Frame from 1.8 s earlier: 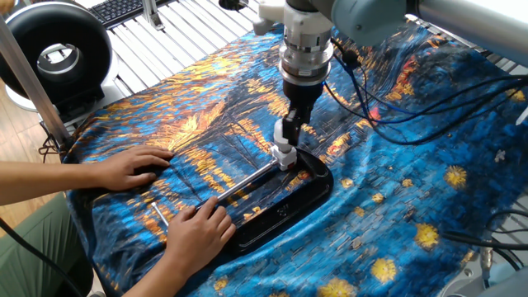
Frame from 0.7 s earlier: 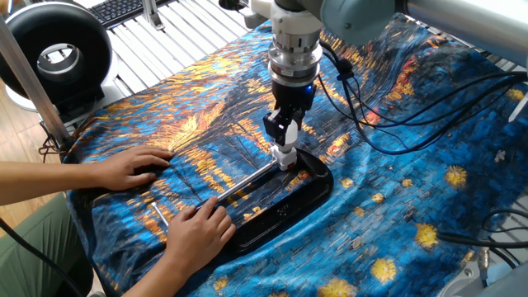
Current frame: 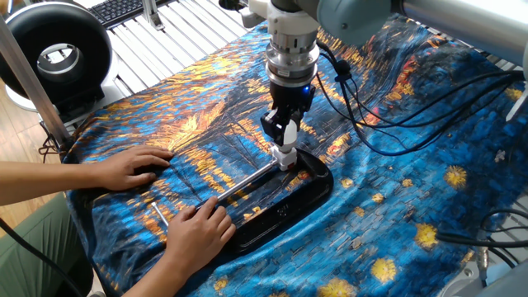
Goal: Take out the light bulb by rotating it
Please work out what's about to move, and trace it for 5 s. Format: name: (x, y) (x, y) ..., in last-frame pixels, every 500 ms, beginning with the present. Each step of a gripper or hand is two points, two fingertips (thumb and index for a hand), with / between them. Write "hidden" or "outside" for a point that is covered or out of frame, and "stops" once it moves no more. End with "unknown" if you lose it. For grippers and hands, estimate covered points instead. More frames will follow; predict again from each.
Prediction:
white bulb socket: (285, 157) (285, 157) (285, 157) (285, 157) (283, 154) (277, 148) (276, 150) (277, 151) (280, 153) stops
gripper: (281, 142)/(292, 133) (284, 140)/(290, 135) (285, 139)/(287, 136) (288, 135)/(289, 134) (287, 127)/(287, 127) (282, 129)/(277, 115) (290, 133)/(277, 107) (297, 140)/(293, 115) (291, 145)/(299, 125) (283, 145)/(295, 128) (280, 144)/(292, 132)

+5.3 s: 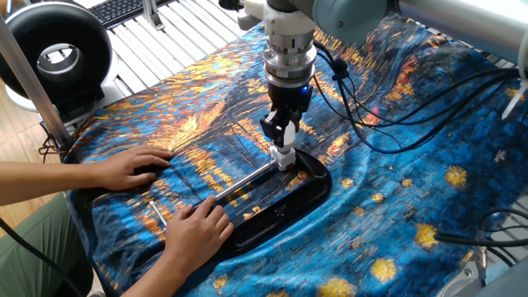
gripper: (280, 144)/(290, 135) (285, 137)/(287, 135) (282, 136)/(283, 134) (284, 135)/(285, 133) (287, 132)/(286, 127) (285, 133)/(278, 115) (286, 139)/(275, 114) (287, 143)/(287, 119) (282, 146)/(291, 126) (280, 144)/(291, 130) (282, 140)/(288, 134)

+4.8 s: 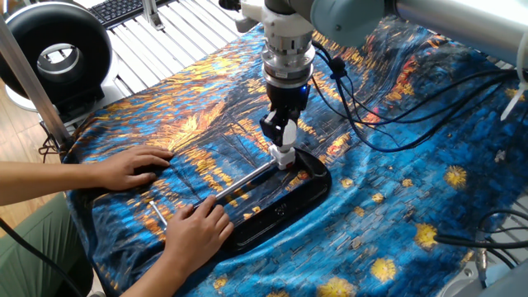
white light bulb: (285, 134) (283, 132) (281, 131) (285, 127) (292, 122) (298, 117) (302, 116) (308, 117) (306, 122) (307, 133) (333, 142)
hand on the right: (191, 207)/(213, 197) (191, 207)/(213, 196) (191, 207)/(213, 196) (190, 207)/(212, 197) (190, 207)/(212, 197) (189, 207)/(211, 197) (188, 206)/(207, 199) (185, 206)/(198, 205) stops
gripper: (281, 142)/(290, 133) (282, 138)/(287, 133) (282, 133)/(284, 129) (285, 131)/(285, 129) (290, 128)/(290, 126) (297, 121)/(297, 120) (303, 120)/(302, 118) (306, 123)/(308, 118) (300, 131)/(309, 118) (298, 135)/(310, 119) (298, 136)/(310, 120)

